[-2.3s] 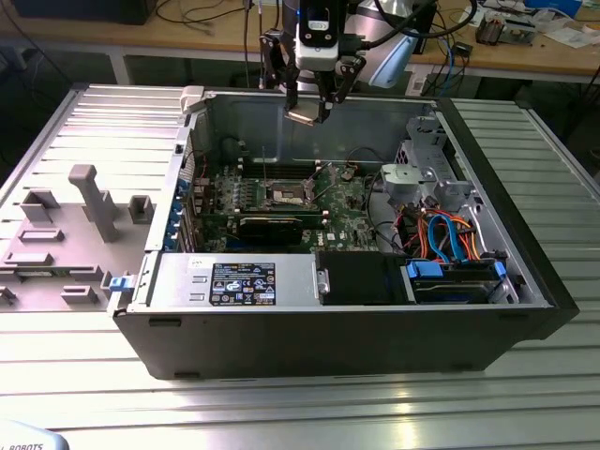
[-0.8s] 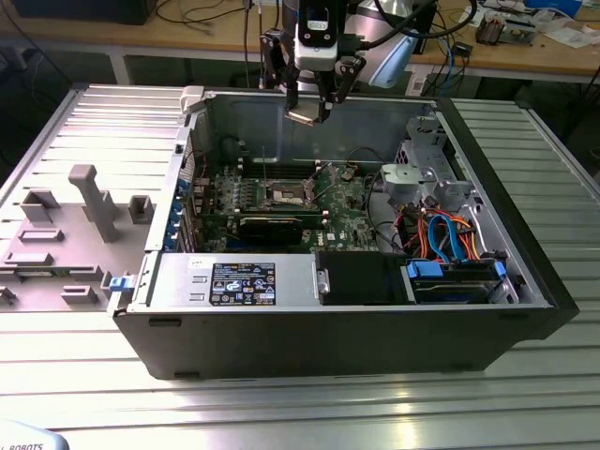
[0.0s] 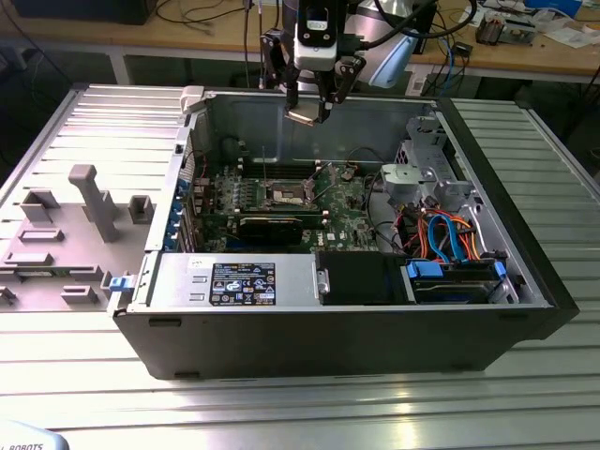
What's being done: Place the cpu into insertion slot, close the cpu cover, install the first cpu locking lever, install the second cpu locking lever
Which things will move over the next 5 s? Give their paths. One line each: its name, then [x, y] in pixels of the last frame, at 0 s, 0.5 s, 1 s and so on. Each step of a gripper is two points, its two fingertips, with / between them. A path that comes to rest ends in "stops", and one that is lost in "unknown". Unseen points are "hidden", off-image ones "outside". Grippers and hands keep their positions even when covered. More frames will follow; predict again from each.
gripper: [320, 119]/[294, 108] [320, 119]/[294, 108] [320, 119]/[294, 108] [319, 120]/[294, 108] [317, 122]/[292, 110] [316, 122]/[291, 110] [316, 125]/[293, 111] [315, 128]/[294, 113] [314, 129]/[294, 114] [312, 131]/[295, 115] [310, 133]/[295, 117]

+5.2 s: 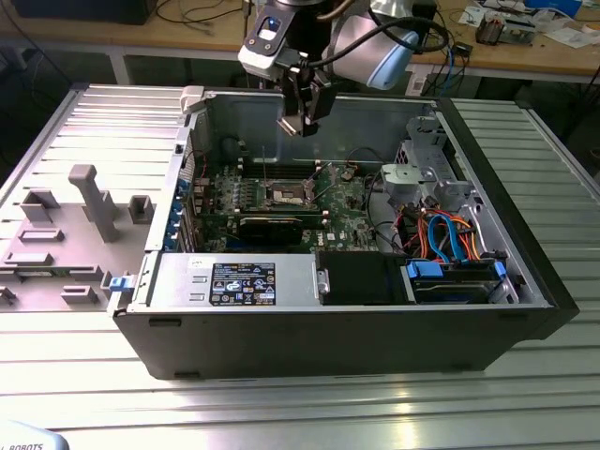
silver CPU chip: [298, 123] [294, 125] [291, 127] [291, 128] stops
gripper: [306, 133]/[292, 117] [301, 134]/[287, 118] [296, 140]/[286, 122] stops

